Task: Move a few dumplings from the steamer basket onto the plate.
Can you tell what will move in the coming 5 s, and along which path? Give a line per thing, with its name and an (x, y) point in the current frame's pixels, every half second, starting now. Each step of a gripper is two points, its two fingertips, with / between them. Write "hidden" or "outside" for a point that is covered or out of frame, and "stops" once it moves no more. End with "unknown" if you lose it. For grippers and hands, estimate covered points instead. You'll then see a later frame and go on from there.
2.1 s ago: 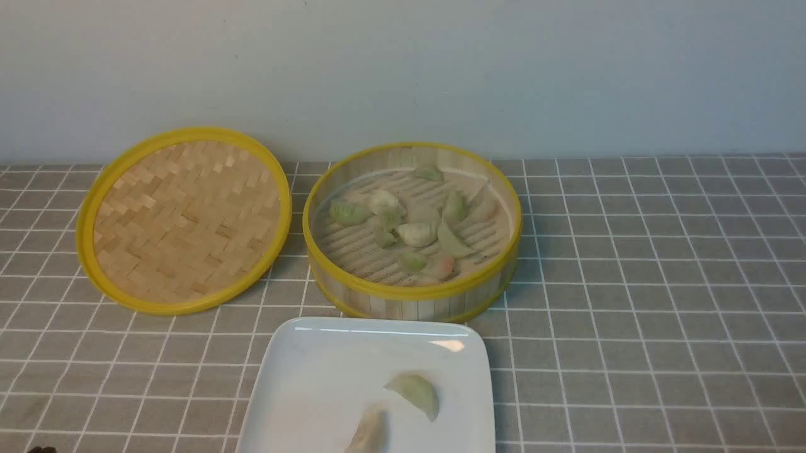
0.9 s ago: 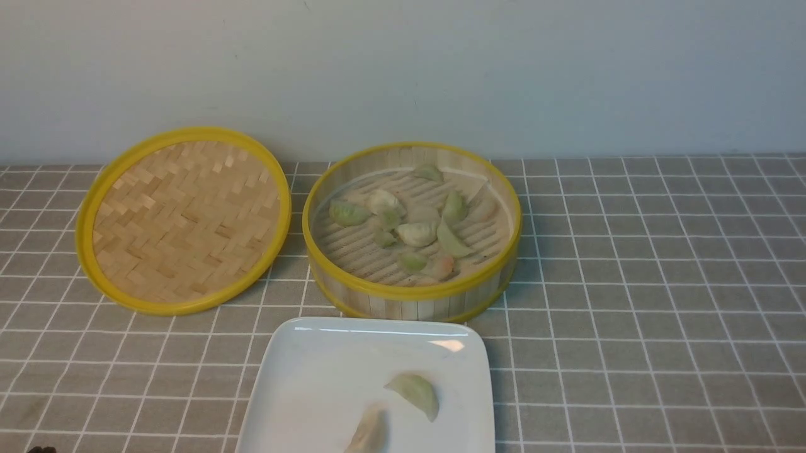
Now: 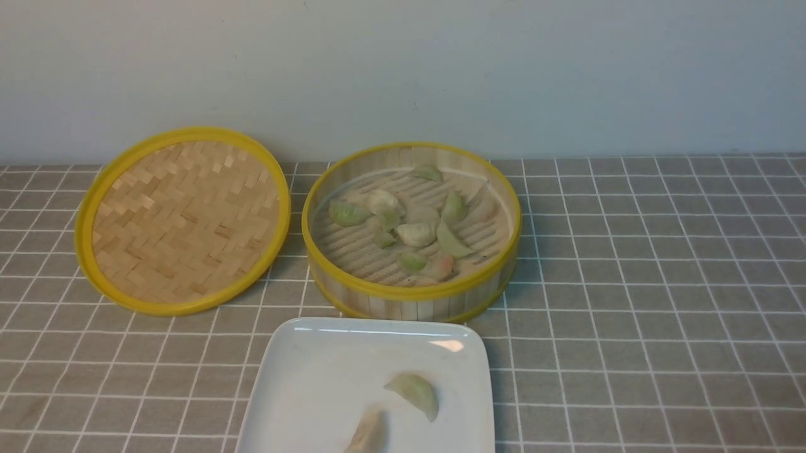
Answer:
small green dumpling: (384, 234) (384, 234) (384, 234) (384, 234) (384, 235) hidden (389, 272) (389, 272) (389, 272) hidden hidden
robot's left gripper: outside (181, 285)/(181, 285) (304, 262)/(304, 262) (366, 217)/(369, 218) (376, 215)/(400, 229) (382, 232)/(399, 242) (371, 208)/(374, 210) (356, 208)/(356, 208) (379, 252)/(411, 266) (372, 275)/(398, 287) (375, 240)/(388, 245)

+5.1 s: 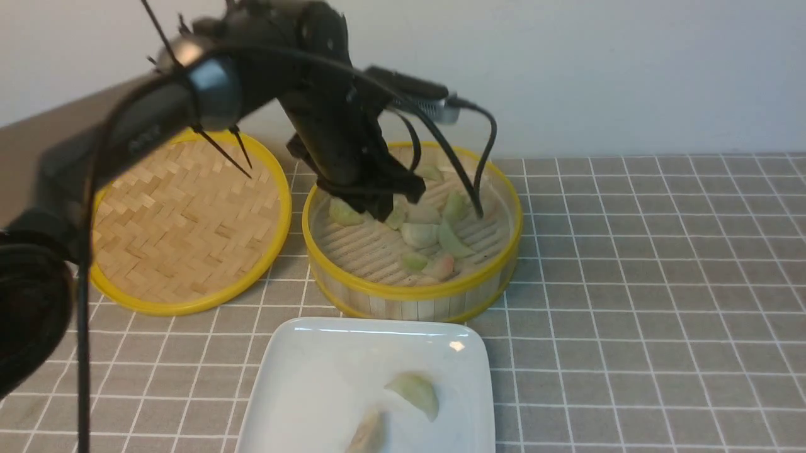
pale green dumpling: (452, 240) (452, 240) (452, 240) (452, 240) (452, 240) (452, 240) (456, 244) (463, 215) (447, 216) (374, 388) (369, 380)
robot's left gripper: (370, 205)/(384, 211) (338, 206)/(353, 212) (293, 377)/(308, 384) (299, 366)/(337, 381) (225, 228)/(225, 228) (87, 290)/(87, 290) (71, 283)/(71, 283) (70, 289)/(70, 289) (69, 288)/(69, 288) (71, 293)/(71, 293) (70, 306)/(70, 306)
robot's right gripper: outside outside outside (802, 245)/(802, 245) (571, 192)/(573, 191) (458, 208)/(484, 200) (441, 244)/(468, 234) (449, 210)/(469, 201) (421, 205)/(445, 192) (351, 387)/(374, 370) (349, 274)/(392, 240)

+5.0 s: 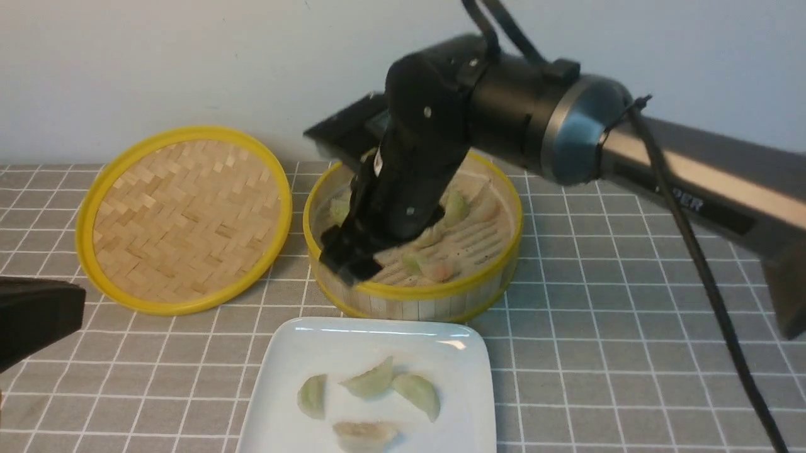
pink dumpling: (437, 269) (437, 269) hidden hidden hidden hidden hidden (443, 452) stops
robot's left gripper: (70, 306)/(70, 306) (65, 330)/(65, 330) (66, 332)/(66, 332) (70, 335)/(70, 335) (71, 335)/(71, 335) (72, 332)/(72, 332) (72, 331)/(72, 331) (89, 366)/(89, 366) (91, 370)/(91, 370) (87, 384)/(87, 384) (50, 366)/(50, 366)
robot's right gripper: (349, 274)/(392, 240) (421, 247)/(462, 224) (422, 279)/(450, 262) (416, 208)/(445, 196) (421, 229)/(457, 214) (419, 420)/(451, 398) (392, 399)/(437, 372) (483, 153)/(484, 153) (765, 44)/(765, 43) outside outside

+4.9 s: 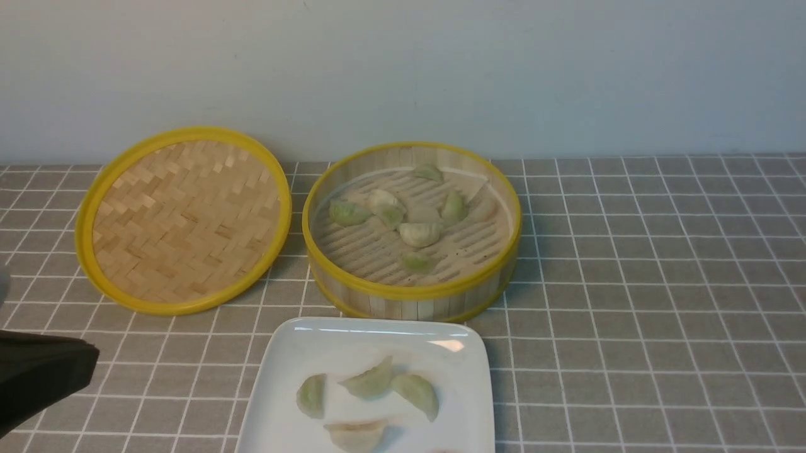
robot's left gripper: (80, 364)/(80, 364) outside outside outside outside stops

